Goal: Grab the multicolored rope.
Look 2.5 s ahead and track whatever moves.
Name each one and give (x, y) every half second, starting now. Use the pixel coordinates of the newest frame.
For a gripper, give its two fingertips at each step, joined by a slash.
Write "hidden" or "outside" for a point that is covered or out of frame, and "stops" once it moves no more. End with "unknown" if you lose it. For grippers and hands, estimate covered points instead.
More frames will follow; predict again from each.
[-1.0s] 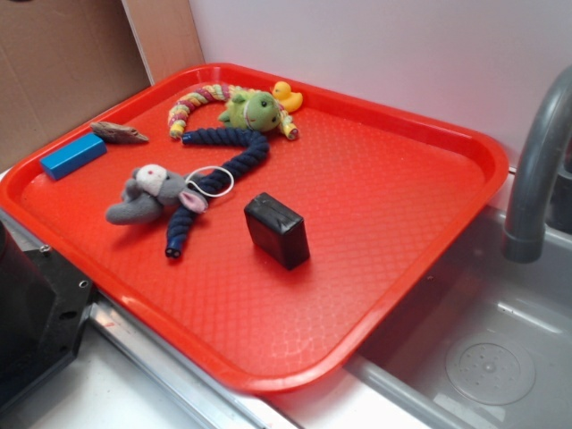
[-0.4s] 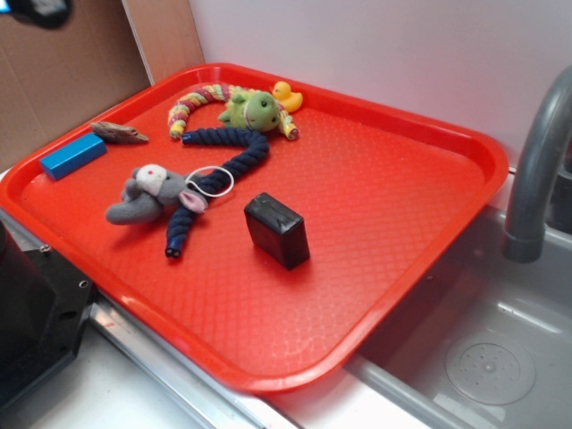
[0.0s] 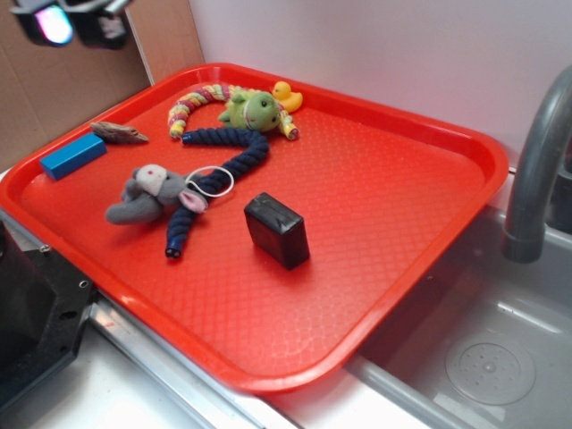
robot's right gripper: (66, 44)/(113, 47) (94, 48)/(138, 49) (151, 103)/(202, 95) (166, 121)/(213, 119) (181, 120)/(205, 120) (179, 122)/(200, 122)

